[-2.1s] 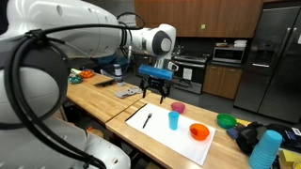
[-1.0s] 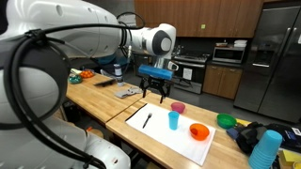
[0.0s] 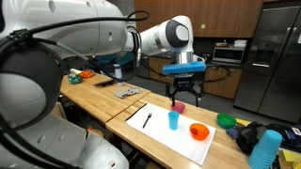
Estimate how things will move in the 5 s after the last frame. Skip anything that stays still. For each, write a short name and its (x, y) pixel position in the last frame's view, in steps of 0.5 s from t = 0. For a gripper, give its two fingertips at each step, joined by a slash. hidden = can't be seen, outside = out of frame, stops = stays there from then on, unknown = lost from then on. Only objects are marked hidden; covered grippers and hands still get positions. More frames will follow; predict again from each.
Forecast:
gripper: (198, 108)/(176, 107) (240, 126)/(211, 128) (245, 145)/(218, 141) (235, 137)/(210, 135) (229, 126)/(207, 129) (228, 126)/(206, 129) (218, 122)/(202, 130) (219, 124)/(206, 135) (213, 123)/(203, 135) (207, 123)/(197, 133) (203, 124)/(194, 133)

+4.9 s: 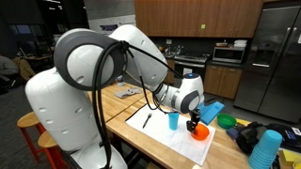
gripper: (204, 123)/(195, 133) (205, 124)/(194, 132) (210, 127)/(195, 131) (209, 127)/(195, 131) (201, 129)/(186, 129) (204, 126)/(190, 123) (206, 130)/(193, 123) (202, 130)/(191, 122) (203, 129)/(194, 120) (205, 128)/(195, 120) (204, 126)/(194, 120)

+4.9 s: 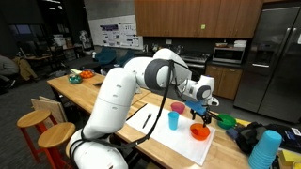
orange bowl: (200, 131) (201, 130) (203, 130) (202, 132) (203, 132) (206, 133) (207, 132) (217, 122) (213, 114) (213, 114) (209, 113)
red toy strawberry: (195, 132) (197, 131) (199, 131) (205, 133) (207, 134) (210, 135) (212, 134) (220, 123) (207, 115) (211, 118) (208, 116)
gripper: (204, 127)/(194, 120) (202, 125)/(194, 120) (198, 125)/(196, 124) (194, 125)/(194, 125) (195, 126)/(195, 126) (198, 126)/(197, 126) (198, 126)/(197, 126) (210, 117)/(209, 117) (205, 108)/(205, 108) stops

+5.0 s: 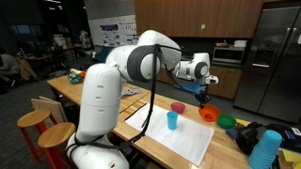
orange bowl: (209, 113) (201, 109) (194, 104) (188, 100) (183, 97) (181, 97) (179, 98) (175, 96) (170, 94) (165, 93) (163, 93)
red toy strawberry: (208, 116) (200, 112) (193, 108) (188, 104) (183, 100) (181, 100) (180, 100) (176, 99) (171, 97) (166, 96) (163, 96)
gripper: (203, 109)/(203, 108) (196, 105)/(195, 104) (189, 102)/(189, 101) (182, 97)/(181, 97) (177, 94)/(176, 94) (175, 94)/(175, 94) (174, 94)/(174, 94) (165, 97)/(165, 97) (160, 95)/(160, 95) (159, 90)/(159, 90) (158, 89)/(158, 89)

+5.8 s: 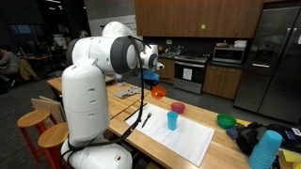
orange bowl: (159, 92) (136, 101) (135, 102) (139, 102) (144, 101) (150, 100) (153, 100) (155, 100) (155, 100) (153, 107) (152, 115)
red toy strawberry: (159, 95) (136, 105) (135, 106) (140, 105) (146, 104) (151, 103) (154, 103) (156, 103) (157, 104) (154, 111) (154, 118)
gripper: (154, 90)/(153, 90) (133, 96)/(133, 96) (130, 100)/(130, 100) (130, 100)/(130, 100) (137, 100)/(137, 99) (143, 97)/(143, 97) (146, 97)/(146, 97) (149, 97)/(148, 97) (150, 97)/(149, 97) (146, 104)/(145, 104) (144, 112)/(144, 112)

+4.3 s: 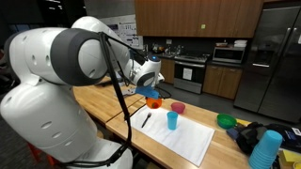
orange bowl: (154, 101) (152, 114) (153, 115) (154, 114) (155, 113) (156, 109) (158, 107) stops
red toy strawberry: (155, 105) (153, 117) (154, 118) (156, 118) (157, 116) (158, 112) (160, 111) stops
gripper: (148, 99)/(147, 98) (145, 112)/(145, 111) (144, 112)/(144, 112) (146, 112)/(145, 112) (147, 111)/(146, 110) (148, 106)/(148, 106) (150, 105)/(149, 105) (152, 103)/(151, 103) stops

